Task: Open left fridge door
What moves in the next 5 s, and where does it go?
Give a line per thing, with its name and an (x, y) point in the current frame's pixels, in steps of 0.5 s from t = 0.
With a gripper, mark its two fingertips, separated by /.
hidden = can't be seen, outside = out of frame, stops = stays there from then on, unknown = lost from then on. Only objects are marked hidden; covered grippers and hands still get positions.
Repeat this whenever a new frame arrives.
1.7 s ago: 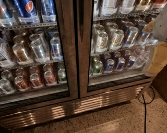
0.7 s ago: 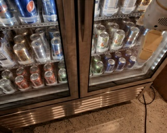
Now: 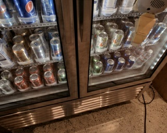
robot gripper: (134, 9)/(133, 45) (133, 11)/(132, 46) (128, 16)/(128, 52) (126, 25)/(127, 62) (127, 29)/(128, 68) (132, 29)/(135, 65) (134, 29)/(137, 64) (133, 30)/(137, 64) (125, 29)/(130, 65) (113, 29)/(122, 68) (102, 30)/(115, 71)

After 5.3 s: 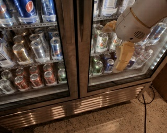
robot gripper: (102, 30)/(115, 71) (93, 29)/(108, 71) (83, 30)/(100, 72) (87, 29)/(105, 73) (89, 29)/(106, 74) (85, 27)/(104, 72) (78, 24)/(99, 66) (74, 22)/(96, 64) (73, 23)/(95, 68) (73, 26)/(96, 74) (74, 28)/(96, 77)

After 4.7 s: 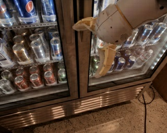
robot gripper: (73, 27)/(96, 77) (75, 28)/(96, 78) (77, 28)/(97, 79) (79, 28)/(97, 80) (81, 26)/(95, 81) (83, 25)/(93, 81) (90, 24)/(93, 82) (89, 25)/(92, 82) (88, 25)/(92, 82) (87, 26)/(92, 81) (87, 26)/(92, 81)

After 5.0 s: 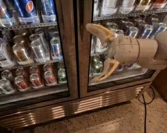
steel-framed glass fridge door: (35, 52) (41, 52) (43, 52) stops
robot gripper: (87, 26)/(92, 81) (86, 28)/(92, 81) (84, 28)/(91, 80) (82, 26)/(90, 78) (85, 28)/(91, 81) (90, 32)/(94, 86) (90, 31)/(94, 85) (84, 23)/(91, 75) (82, 20)/(90, 71) stops

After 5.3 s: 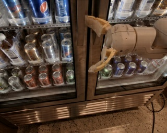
steel-framed glass fridge door: (43, 52) (43, 52) (43, 52) (43, 52) (43, 52) (43, 52) (42, 51) (42, 50) (42, 48) stops
robot gripper: (81, 19)/(89, 71) (75, 16)/(83, 69) (72, 15)/(81, 68) (72, 15)/(78, 64) (71, 16)/(71, 51) (71, 16)/(71, 38) (70, 18)/(71, 34) (69, 20)/(70, 34) (67, 22)/(70, 34) (66, 20)/(70, 34) (66, 20)/(69, 33)

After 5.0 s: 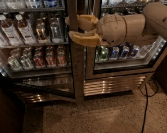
steel-framed glass fridge door: (41, 48) (41, 48) (41, 47) (42, 46) (42, 46) (40, 48) (35, 53) (34, 54) (32, 55) (26, 65) (14, 92)
robot gripper: (66, 20)/(69, 33) (66, 20)/(69, 36) (69, 17)/(77, 51) (73, 13)/(86, 65) (75, 12)/(89, 65) (99, 11)/(103, 65) (111, 11)/(112, 65) (109, 12)/(110, 66) (104, 19)/(107, 69) (101, 26)/(104, 72) (99, 30)/(103, 74)

